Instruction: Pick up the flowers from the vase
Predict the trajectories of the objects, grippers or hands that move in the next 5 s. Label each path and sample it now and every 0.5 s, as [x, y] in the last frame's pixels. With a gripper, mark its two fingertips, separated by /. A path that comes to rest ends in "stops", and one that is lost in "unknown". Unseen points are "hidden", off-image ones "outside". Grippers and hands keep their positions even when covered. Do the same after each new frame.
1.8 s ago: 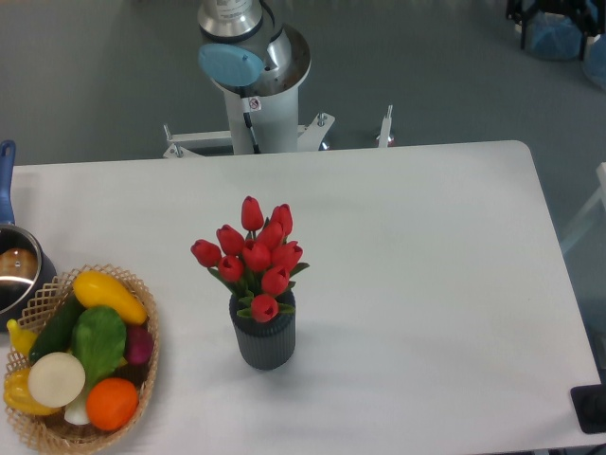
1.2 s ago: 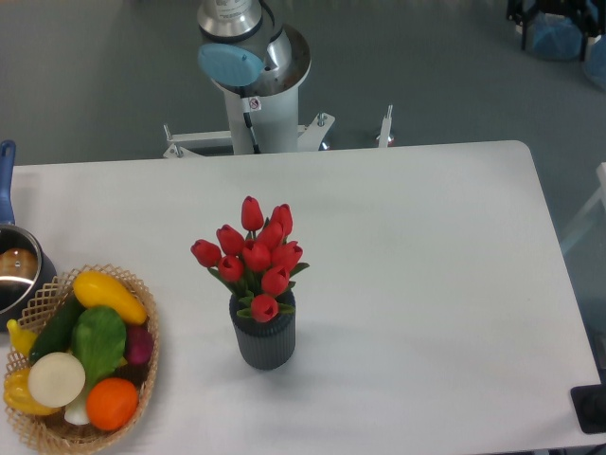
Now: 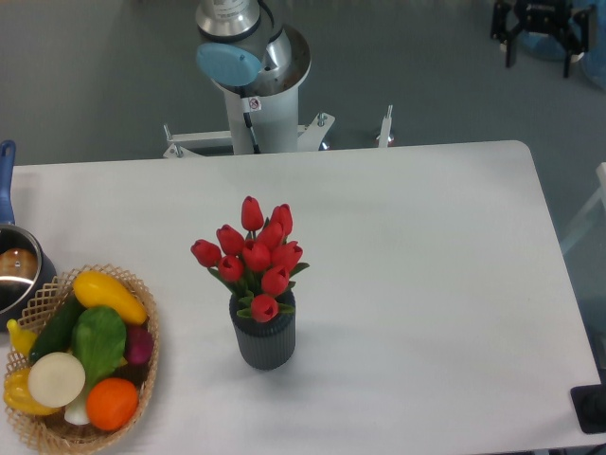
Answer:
gripper: [570, 71]/[514, 63] [551, 89]/[496, 82] [523, 122]/[471, 110] [505, 149]/[456, 131] [489, 164]/[442, 144] [444, 199]/[394, 176] [395, 234]/[347, 204] [358, 242]/[315, 210] [328, 255]/[288, 219] [312, 273]/[274, 235] [298, 281]/[261, 241]

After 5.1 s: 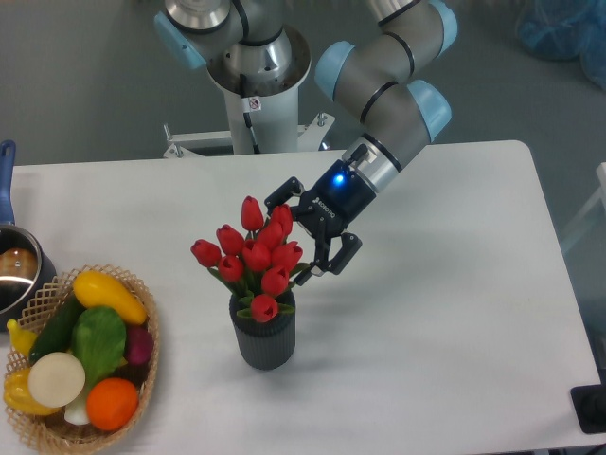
red tulip bouquet: [256, 265] [256, 265] [255, 266] [252, 267] [250, 268] [253, 272] [254, 274] [255, 272] [257, 262] [262, 249] [261, 231]
gripper: [297, 281]/[260, 241] [289, 285]/[252, 244] [278, 298]/[244, 255] [275, 299]/[242, 258] [268, 299]/[244, 269] [272, 299]/[252, 275] [269, 298]/[255, 281] [268, 294]/[255, 279] [265, 282]/[251, 266] [280, 268]/[264, 253] [279, 254]/[261, 237]

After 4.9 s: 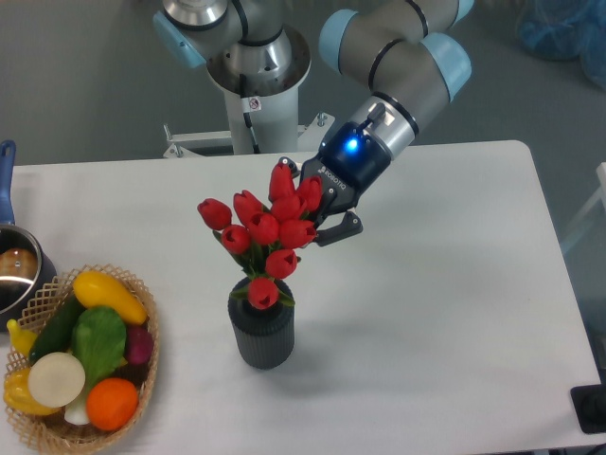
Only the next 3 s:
red tulip bouquet: [262, 238] [256, 207] [246, 176] [258, 147] [329, 129] [423, 121] [460, 134]
gripper: [280, 256]/[262, 240] [273, 234]/[254, 217] [261, 206]/[240, 189] [261, 172]/[238, 154] [355, 148]/[329, 133] [430, 143]/[402, 132] [463, 155]/[436, 145]

